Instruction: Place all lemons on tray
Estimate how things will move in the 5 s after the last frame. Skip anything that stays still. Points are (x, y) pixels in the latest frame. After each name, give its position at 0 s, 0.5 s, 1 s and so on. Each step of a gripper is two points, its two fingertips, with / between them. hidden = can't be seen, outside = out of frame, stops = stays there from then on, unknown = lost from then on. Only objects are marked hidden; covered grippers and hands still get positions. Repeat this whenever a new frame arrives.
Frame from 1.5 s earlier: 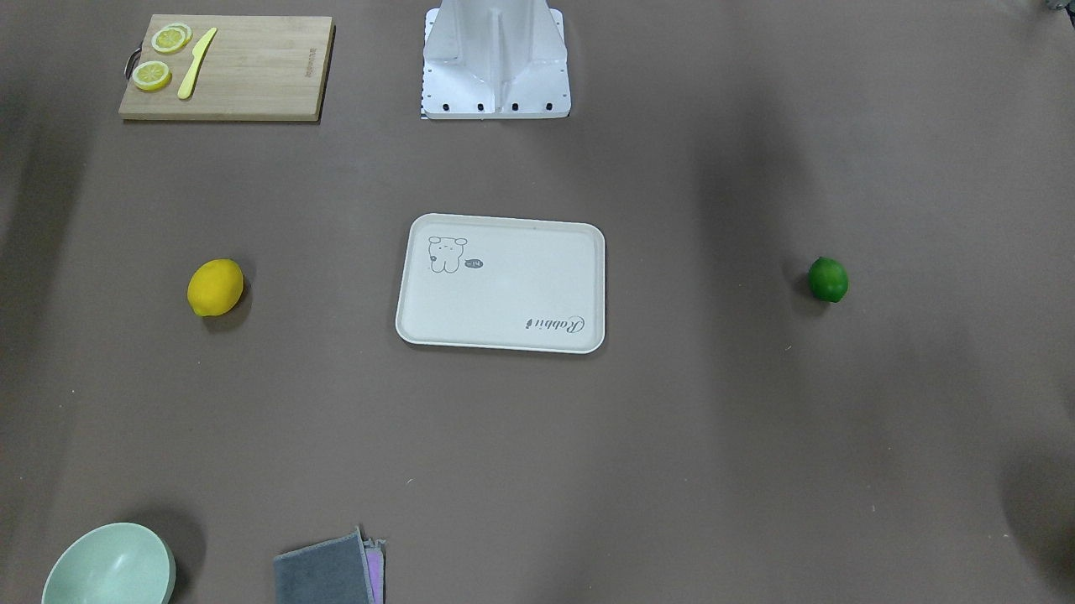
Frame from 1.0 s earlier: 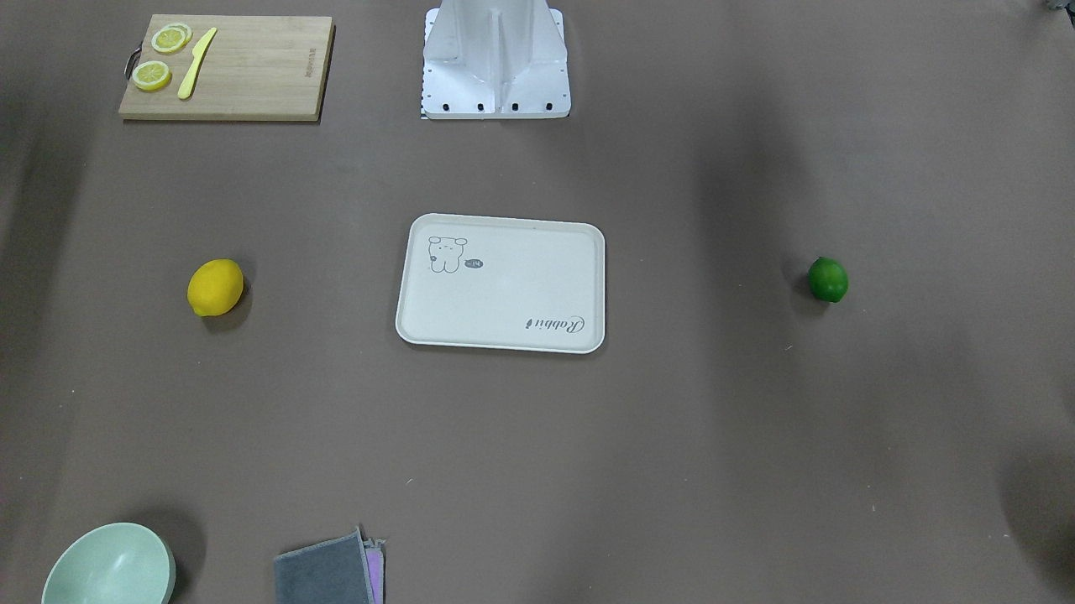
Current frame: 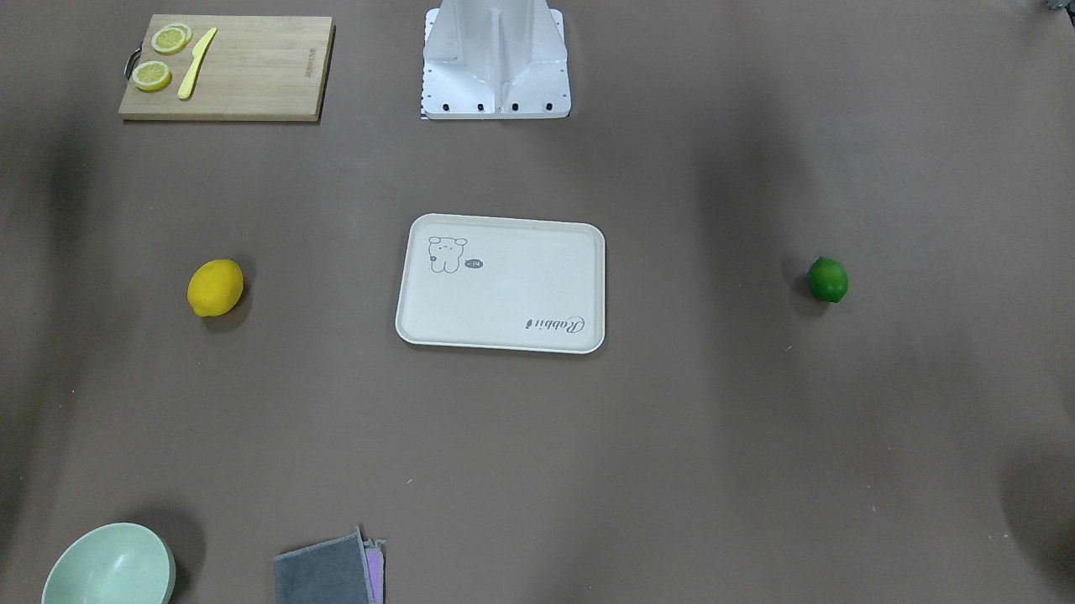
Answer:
yellow lemon: (215, 287) (215, 287) (215, 287) (215, 287) (215, 287) (214, 290) (213, 294) (260, 295) (309, 297) (366, 289) (423, 281)
robot's left gripper: outside outside outside outside outside/(1073, 199) (992, 250)/(929, 247) (898, 262)/(840, 255) (869, 271)/(814, 264) (854, 275)/(802, 268) (830, 270)/(796, 265) (831, 272)/(806, 268)
robot's right gripper: outside (84, 263)/(15, 268) (198, 271)/(133, 277) (235, 272)/(174, 280) (244, 268)/(185, 277) (244, 268)/(187, 276) (244, 274)/(205, 280) (262, 279)/(222, 287) (335, 274)/(295, 287) (409, 260)/(370, 269) (449, 260)/(411, 270)

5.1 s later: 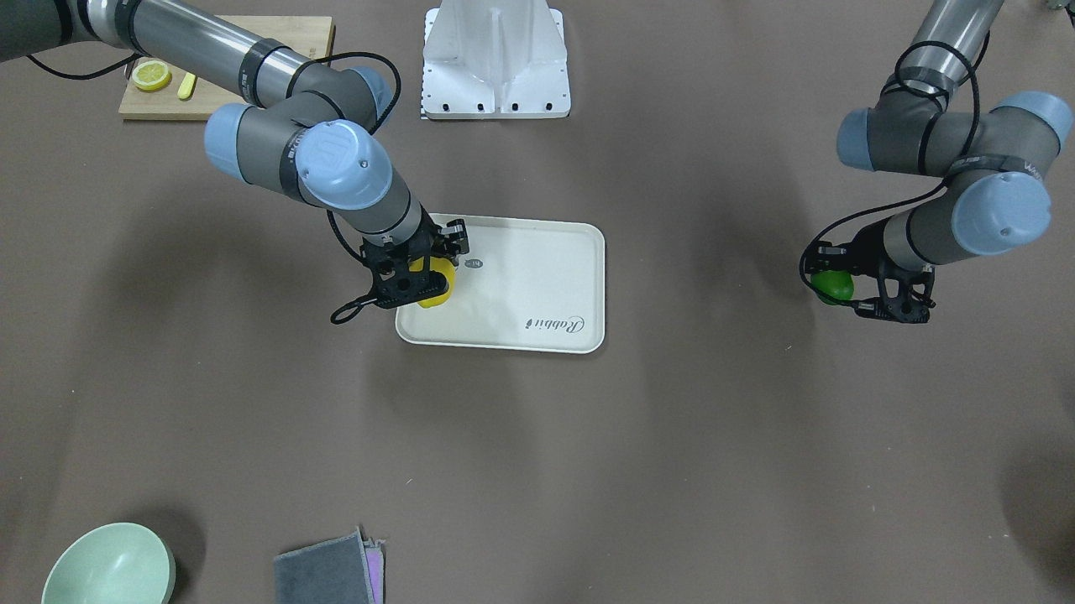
green lime: (831, 280) (729, 263) (627, 245) (591, 251) (570, 262) (551, 272) stops
robot's left gripper: (832, 271)/(806, 267) (782, 271)/(755, 263) (636, 241)/(609, 233) (555, 234)/(528, 226) (560, 253)/(533, 246) (595, 261)/(540, 249) (735, 283)/(666, 276) (1004, 262)/(914, 267) outside outside outside
robot's right gripper: (451, 259)/(414, 270) (457, 259)/(414, 271) (447, 272)/(388, 288) (362, 289)/(300, 311) (243, 271)/(179, 297) (104, 264)/(34, 293) outside outside outside outside outside

